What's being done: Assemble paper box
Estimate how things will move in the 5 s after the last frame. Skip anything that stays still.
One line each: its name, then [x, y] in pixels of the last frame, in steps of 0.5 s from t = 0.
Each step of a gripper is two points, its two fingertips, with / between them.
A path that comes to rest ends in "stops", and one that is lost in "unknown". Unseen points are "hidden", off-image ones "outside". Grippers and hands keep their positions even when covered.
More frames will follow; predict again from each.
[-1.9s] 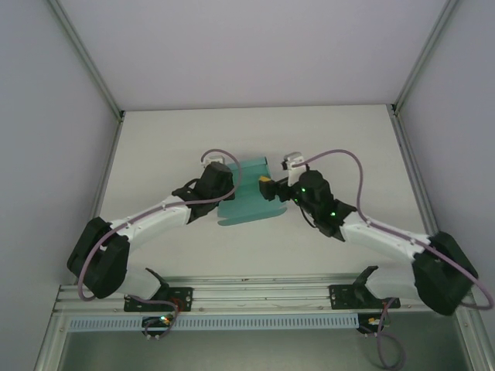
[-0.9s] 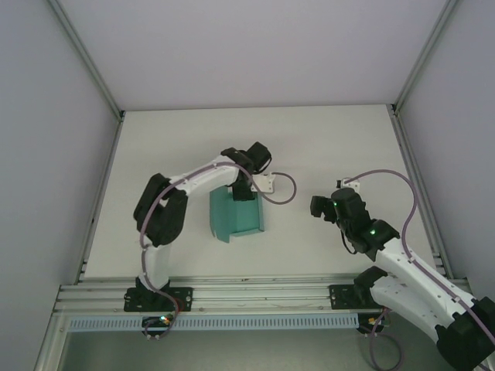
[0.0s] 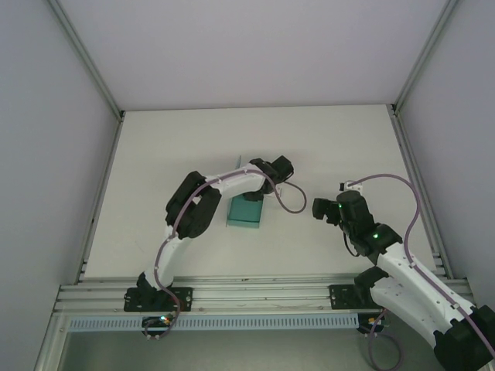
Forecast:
teal paper box: [247, 201] [244, 207] [244, 206] [243, 205] [237, 203] [243, 205] [249, 206] [254, 206] [248, 194] [250, 199] [251, 198]
robot's left gripper: [250, 182]/[250, 189] [252, 173]/[251, 194] [226, 133]/[248, 155] [161, 180]/[190, 176] [163, 189]/[190, 183] [165, 189]/[192, 182] [170, 188]/[197, 182] [173, 187]/[199, 182] [173, 187]/[199, 181] [172, 188]/[198, 183] [198, 190]/[222, 200]
robot's right gripper: [320, 199]/[348, 203] [315, 200]/[342, 201] [286, 188]/[311, 181] [242, 193]/[259, 178] [244, 190]/[254, 182] [269, 190]/[273, 190] [258, 214]/[274, 213] [271, 191]/[284, 184] [268, 190]/[271, 188] [270, 203]/[276, 203] [270, 193]/[295, 181]

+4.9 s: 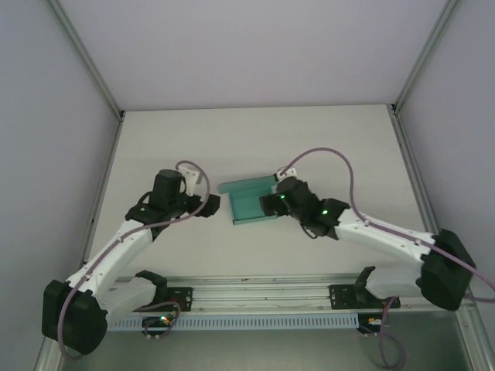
teal paper box: [251, 199] [252, 198] [256, 193] [258, 194] [258, 197] [257, 194] [258, 176] [257, 173] [254, 184] [250, 198] [245, 203]
robot's left gripper: [190, 189]/[216, 196] [219, 178]/[229, 186] [226, 183]/[226, 183] [229, 184]/[229, 184] [229, 185]/[229, 185] [229, 183]/[229, 184] [235, 163]/[236, 163] [236, 163]/[236, 163] [237, 178]/[240, 178] [228, 182]/[254, 185] [206, 181]/[230, 174]
robot's right gripper: [265, 194]/[290, 186] [273, 186]/[290, 165] [272, 181]/[281, 169] [281, 178]/[289, 162] [279, 176]/[282, 169] [281, 179]/[281, 179] [278, 156]/[278, 156] [273, 161]/[273, 161] [275, 175]/[276, 175] [271, 186]/[271, 186] [268, 190]/[269, 190]

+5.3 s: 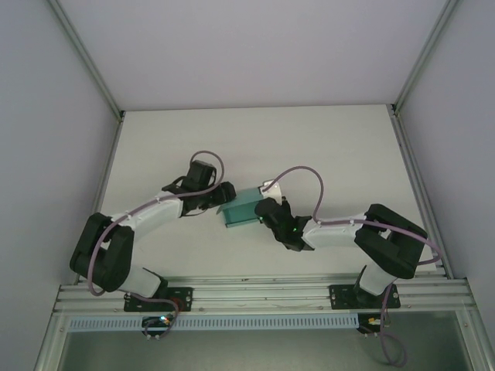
teal paper box: [242, 206] [247, 213] [246, 217] [245, 214] [245, 211] [261, 203] [283, 193] [284, 202] [285, 202] [272, 206] [263, 213]
robot's left gripper: [217, 196]/[232, 191] [222, 202]/[231, 198] [225, 201]/[230, 200] [224, 198]/[227, 197] [223, 197]/[226, 196] [223, 181]/[243, 182] [250, 195]/[264, 223] [256, 194]/[264, 214] [258, 197]/[263, 210] [248, 201]/[252, 212] [244, 210]/[246, 220]
robot's right gripper: [264, 195]/[267, 194] [268, 214]/[282, 210] [276, 218]/[300, 214] [256, 205]/[275, 208] [247, 204]/[256, 207] [266, 194]/[272, 198] [289, 185]/[294, 194] [286, 192]/[291, 202] [283, 188]/[292, 206] [301, 176]/[322, 172] [285, 203]/[296, 185]

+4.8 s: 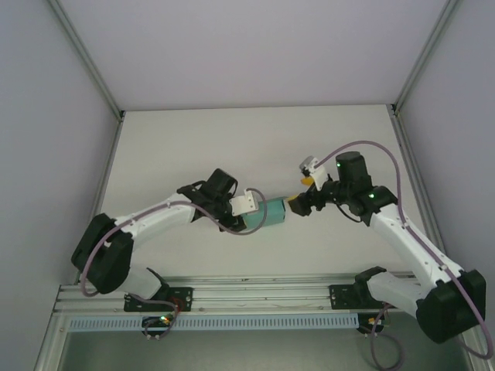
teal paper box: [264, 213] [263, 215] [262, 213] [262, 211] [260, 210] [255, 211] [250, 212] [247, 212] [246, 213] stops
robot's left gripper: [243, 212]/[246, 222] [243, 212]/[245, 223] [243, 211]/[246, 222] [243, 209]/[246, 219] [243, 207]/[246, 219] [239, 191]/[251, 218] [213, 188]/[234, 202] [212, 202]/[223, 207] [218, 201]/[223, 203] stops
robot's right gripper: [288, 197]/[302, 179] [286, 200]/[293, 186] [283, 195]/[283, 195] [280, 192]/[280, 192] [281, 194]/[281, 194] [277, 196]/[277, 196] [270, 197]/[270, 197] [268, 198]/[268, 198] [266, 199]/[266, 199] stops

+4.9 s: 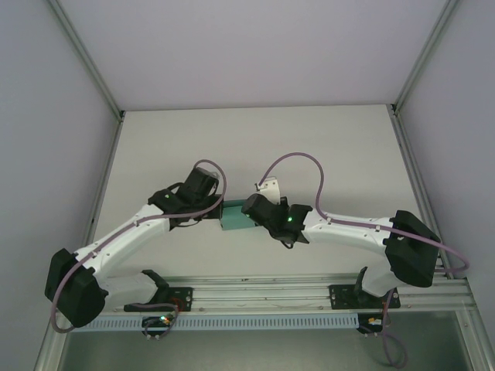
robot's left gripper: [219, 205]/[220, 205] [219, 207]/[219, 207] [221, 211]/[222, 211] [223, 211]/[223, 211] [217, 215]/[229, 217] [213, 210]/[234, 212] [227, 213]/[232, 213] [227, 212]/[230, 213] [216, 205]/[240, 208] [208, 208]/[233, 211] [220, 213]/[232, 214]
robot's right gripper: [264, 201]/[264, 201] [264, 202]/[264, 202] [263, 210]/[268, 209] [257, 201]/[273, 197] [263, 204]/[274, 203] [263, 205]/[272, 205] [268, 204]/[272, 204] [271, 203]/[272, 203] [260, 199]/[271, 196] [262, 202]/[277, 195] [266, 203]/[269, 201]

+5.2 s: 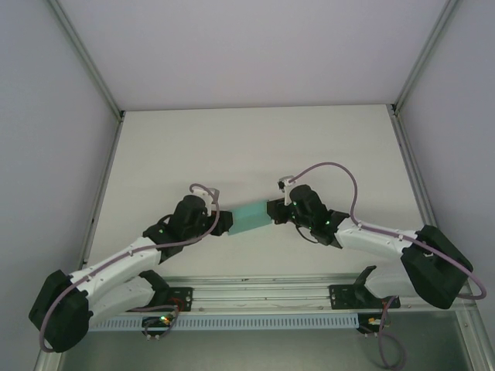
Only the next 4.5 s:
teal paper box: [250, 216] [252, 218] [252, 218] [252, 218] [256, 206] [260, 194] [263, 185] stops
robot's left gripper: [223, 213]/[232, 214] [214, 206]/[238, 209] [187, 203]/[214, 204] [175, 210]/[203, 209] [175, 211]/[203, 209] [174, 210]/[202, 209] [174, 210]/[202, 208] [158, 197]/[188, 192] [130, 192]/[157, 183] [137, 181]/[163, 176]
robot's right gripper: [267, 202]/[269, 202] [257, 199]/[274, 189] [247, 219]/[249, 190] [257, 228]/[253, 203] [255, 209]/[255, 198] [262, 183]/[264, 174] [265, 203]/[266, 177] [276, 190]/[292, 165] [327, 174]/[355, 172] [332, 166]/[359, 167]

